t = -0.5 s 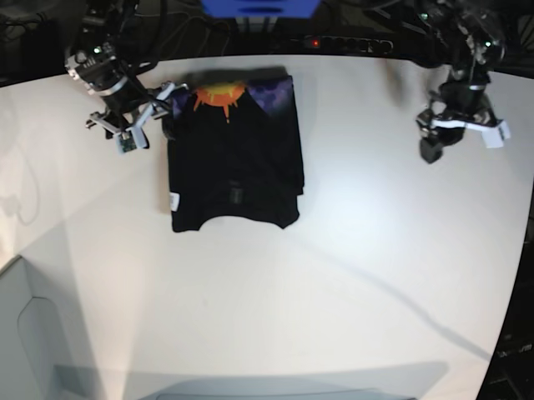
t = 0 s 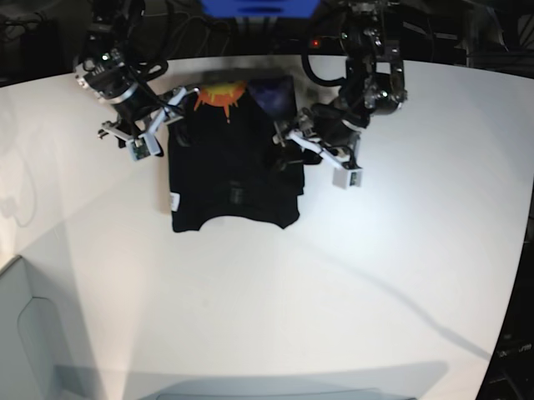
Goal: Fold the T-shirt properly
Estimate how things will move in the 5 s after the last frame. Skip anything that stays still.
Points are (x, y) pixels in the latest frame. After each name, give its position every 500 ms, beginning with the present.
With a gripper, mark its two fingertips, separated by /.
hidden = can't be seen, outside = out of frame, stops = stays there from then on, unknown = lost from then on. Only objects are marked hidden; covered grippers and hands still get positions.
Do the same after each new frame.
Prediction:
black T-shirt with sun print: (235, 152) (235, 152) (235, 152) (238, 150) (246, 144) stops
robot's left gripper: (307, 165)/(274, 168) (298, 160)/(266, 164) (280, 164)/(259, 165) (278, 155)/(276, 155) (279, 153)/(277, 152) (275, 144)/(273, 144) (288, 139)/(278, 138) (338, 152)/(321, 155) (476, 144)/(465, 157) (488, 122)/(478, 135) (502, 103)/(494, 117)
robot's right gripper: (190, 143)/(167, 153) (191, 144)/(168, 154) (191, 143)/(168, 153) (190, 144)/(167, 154) (191, 148)/(168, 159) (191, 149)/(168, 159) (221, 135)/(198, 148) (259, 112)/(238, 130) (265, 93)/(246, 112) (311, 90)/(296, 112) (308, 101)/(292, 126)

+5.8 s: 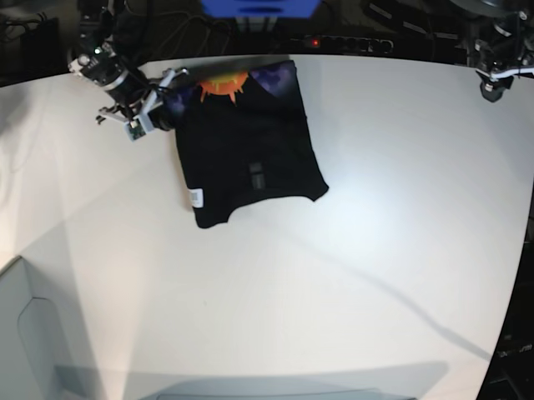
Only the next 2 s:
robot's left gripper: (499, 85)/(492, 99) (497, 78)/(490, 92) (481, 58)/(481, 58) (436, 4)/(435, 4) (374, 4)/(374, 4)
robot's right gripper: (175, 126)/(173, 127) (189, 109)/(187, 110) (148, 122)/(146, 123) (106, 39)/(105, 39) (172, 6)/(171, 6)

